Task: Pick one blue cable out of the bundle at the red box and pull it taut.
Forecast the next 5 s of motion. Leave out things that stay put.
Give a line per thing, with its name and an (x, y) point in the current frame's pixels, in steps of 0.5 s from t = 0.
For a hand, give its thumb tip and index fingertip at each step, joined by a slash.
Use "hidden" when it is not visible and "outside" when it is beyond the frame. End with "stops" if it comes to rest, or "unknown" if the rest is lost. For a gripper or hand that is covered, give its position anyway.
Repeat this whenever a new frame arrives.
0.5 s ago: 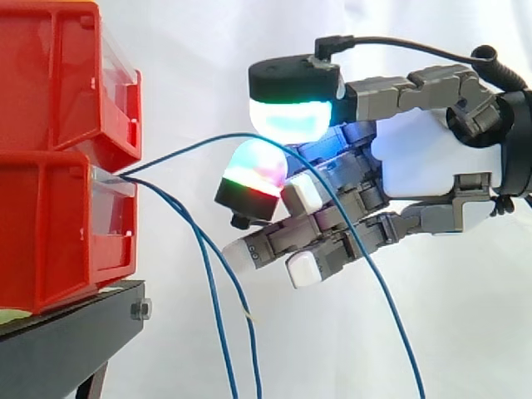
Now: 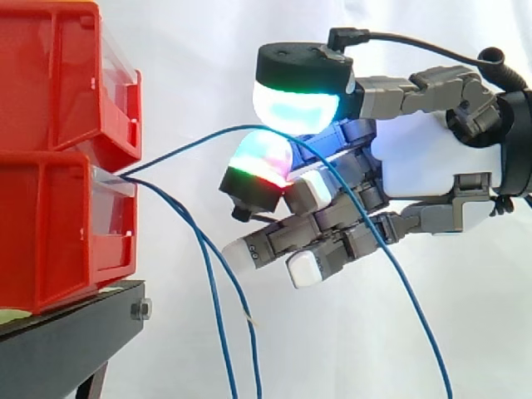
blue cable: (339, 180) (341, 181) (343, 182) (352, 187) (349, 204) (330, 203) (321, 161) stops
robot hand with glowing fingertips: (287, 121)/(268, 145) (297, 132)/(279, 153) (308, 143)/(290, 162) (326, 157)/(308, 176) (355, 191)/(336, 209) (417, 206)/(393, 223) (482, 153)/(455, 171) stops

